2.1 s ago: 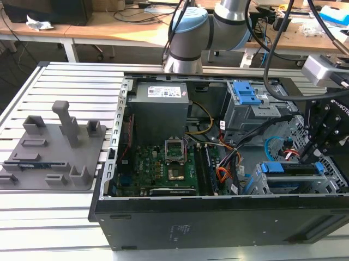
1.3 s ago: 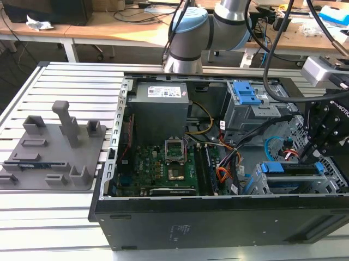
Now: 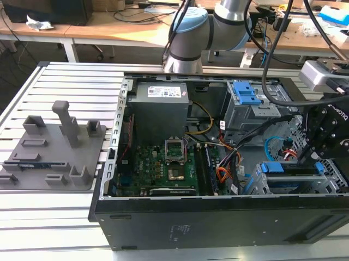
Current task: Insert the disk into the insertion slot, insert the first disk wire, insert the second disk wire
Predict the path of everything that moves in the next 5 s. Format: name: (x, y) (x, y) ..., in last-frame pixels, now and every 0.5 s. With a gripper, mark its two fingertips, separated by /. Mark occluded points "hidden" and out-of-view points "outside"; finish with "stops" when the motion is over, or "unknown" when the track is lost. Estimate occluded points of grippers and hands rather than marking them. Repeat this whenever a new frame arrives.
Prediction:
gripper: (303, 158)/(305, 161) (302, 159)/(304, 162) (301, 160)/(303, 163) (304, 149)/(312, 160) (307, 131)/(327, 157) (307, 131)/(327, 157) (307, 131)/(327, 157) (307, 131)/(327, 157) (307, 131)/(327, 157) (307, 131)/(328, 157) (306, 127)/(327, 150)

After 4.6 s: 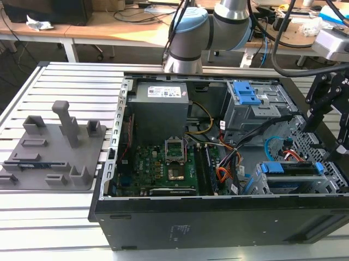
gripper: (307, 131)/(327, 156) (306, 126)/(327, 148) (300, 119)/(321, 137) (296, 122)/(309, 135) (297, 124)/(309, 135) (292, 125)/(303, 136) (286, 128)/(297, 139) (285, 130)/(296, 141) (282, 133)/(294, 144) (285, 136)/(294, 145) (287, 139)/(294, 145)

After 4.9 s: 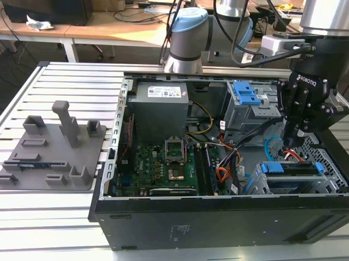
gripper: (287, 138)/(294, 144) (285, 138)/(292, 144) (285, 137)/(292, 142) (284, 138)/(291, 143) (284, 139)/(291, 144) (286, 141)/(288, 143) (286, 141)/(288, 143) (285, 141)/(287, 143) (285, 142)/(287, 143) (296, 141)/(298, 143) (293, 139)/(295, 141)

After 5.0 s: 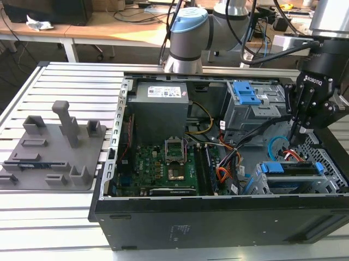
gripper: (293, 139)/(295, 141) (291, 140)/(293, 142) (291, 143)/(293, 146) (289, 146)/(290, 148) (290, 145)/(291, 147) (291, 143)/(292, 146) (291, 145)/(293, 147) (292, 145)/(293, 148) (293, 148)/(295, 151) (294, 150)/(296, 153) (295, 151)/(296, 153)

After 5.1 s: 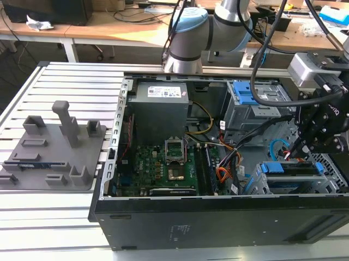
gripper: (295, 151)/(296, 153) (295, 151)/(296, 154) (295, 153)/(297, 156) (295, 154)/(297, 157) (296, 154)/(297, 157) (296, 155)/(298, 158) (296, 156)/(297, 159) (296, 157)/(297, 160) (295, 158)/(297, 161) stops

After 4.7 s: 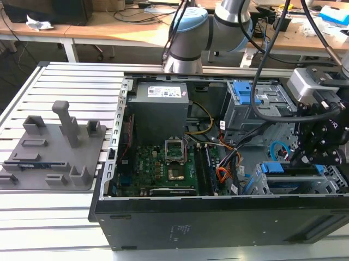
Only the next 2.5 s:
gripper: (294, 161)/(296, 163) (294, 156)/(298, 165) (298, 145)/(306, 161) (305, 135)/(312, 149) (307, 139)/(310, 145) (308, 142)/(309, 142)

